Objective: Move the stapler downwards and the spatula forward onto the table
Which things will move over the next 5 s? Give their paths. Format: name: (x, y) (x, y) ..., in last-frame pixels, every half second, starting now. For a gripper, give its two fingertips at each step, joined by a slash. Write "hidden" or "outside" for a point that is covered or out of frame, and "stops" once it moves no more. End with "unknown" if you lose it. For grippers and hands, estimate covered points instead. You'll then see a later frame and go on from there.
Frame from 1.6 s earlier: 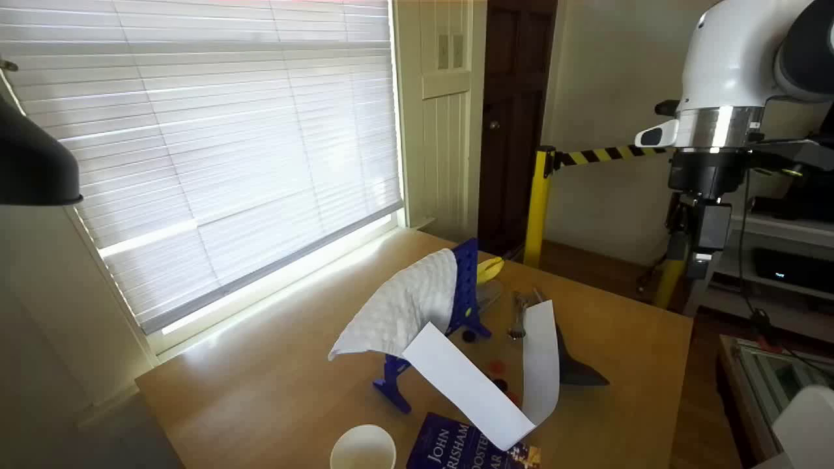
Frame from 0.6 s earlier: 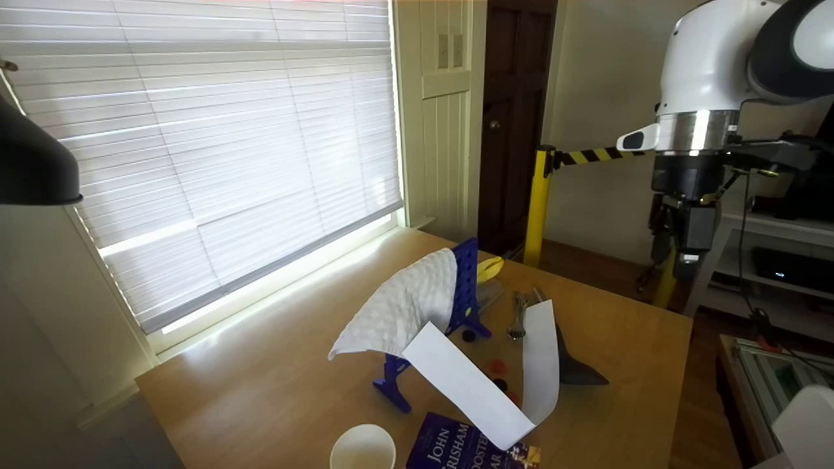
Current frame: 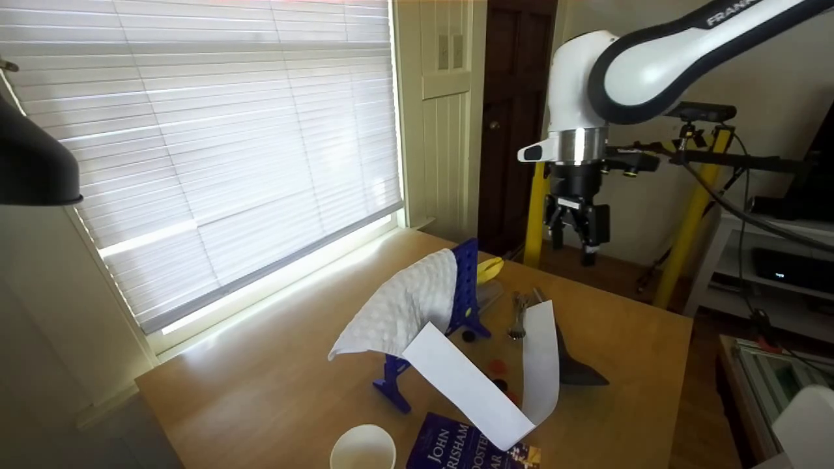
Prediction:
small grey stapler: (487, 294) (487, 294) (487, 294) (487, 294) (487, 294) (487, 294) (487, 294) (505, 287) (535, 274) (563, 276) (585, 281)
gripper: (559, 249)/(587, 263) (514, 241)/(540, 257) (506, 247)/(528, 263) (494, 255)/(521, 271) (477, 274)/(505, 290) (469, 280)/(493, 295) (473, 291)/(484, 298) (477, 282)/(486, 288) (518, 261)/(528, 267) (569, 273)/(584, 277) (584, 277)/(599, 281)

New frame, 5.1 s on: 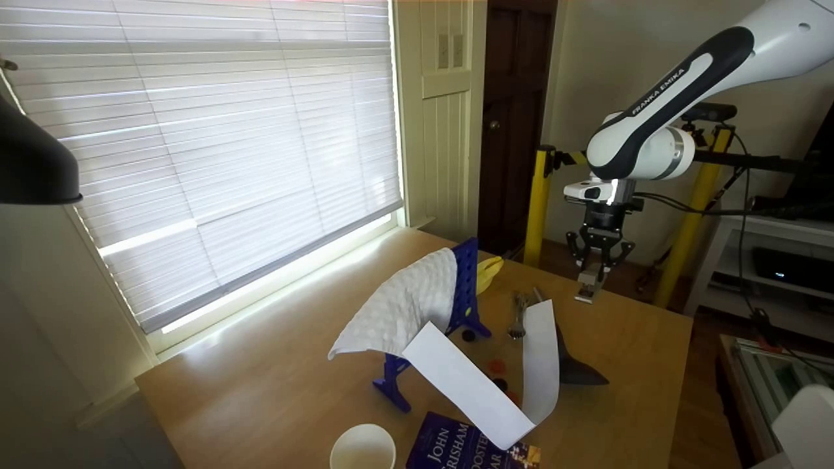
small grey stapler: (590, 283) (590, 296) (589, 310) (589, 320) stops
gripper: (583, 277)/(599, 281) (583, 297)/(598, 301) (579, 311)/(603, 316) (560, 294)/(600, 304) (542, 285)/(581, 289) (545, 294)/(572, 296) (551, 302)/(563, 302) (546, 294)/(563, 295) (538, 298)/(553, 299) (533, 304)/(547, 305) (546, 300)/(555, 300)

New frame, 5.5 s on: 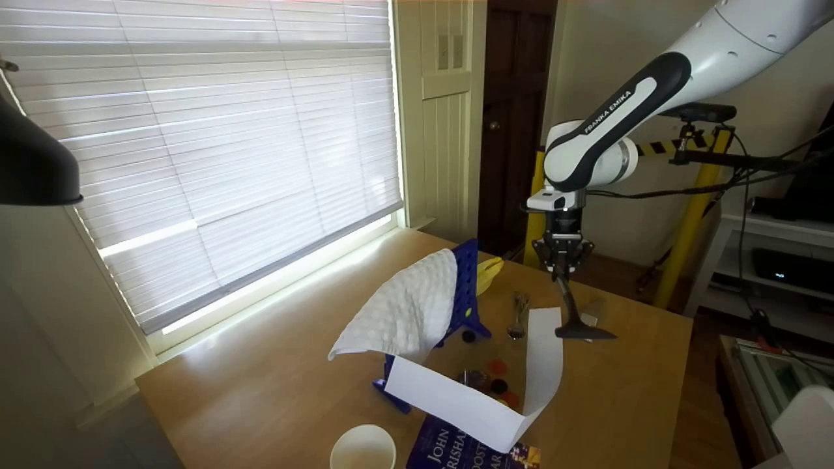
dark grey spatula: (573, 311) (539, 289) (504, 267) (509, 267) (520, 269) (504, 232) (478, 181) (467, 199) (459, 239) (457, 257) (447, 257)
gripper: (555, 279)/(565, 280) (533, 252)/(542, 254) (533, 259)/(542, 261) (535, 267)/(544, 268) (540, 270)/(550, 271) (535, 253)/(546, 254) (510, 221)/(519, 223) (499, 220)/(503, 223) (500, 251)/(503, 255) (500, 258)/(504, 262) (486, 240)/(492, 245)

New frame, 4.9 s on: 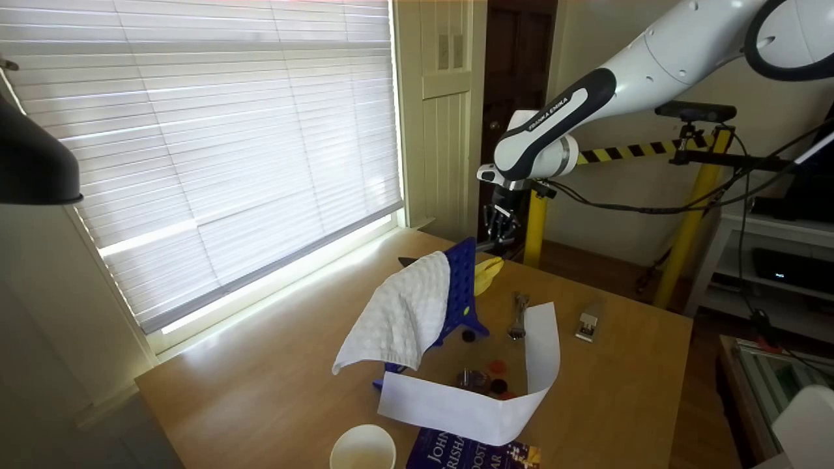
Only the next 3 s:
dark grey spatula: (451, 257) (437, 259) (434, 266) hidden hidden hidden hidden
gripper: (492, 244)/(497, 248) (473, 240)/(479, 244) (469, 249)/(474, 253) (463, 259)/(469, 263) (460, 261)/(469, 267) (455, 220)/(472, 232) (484, 175)/(492, 188)

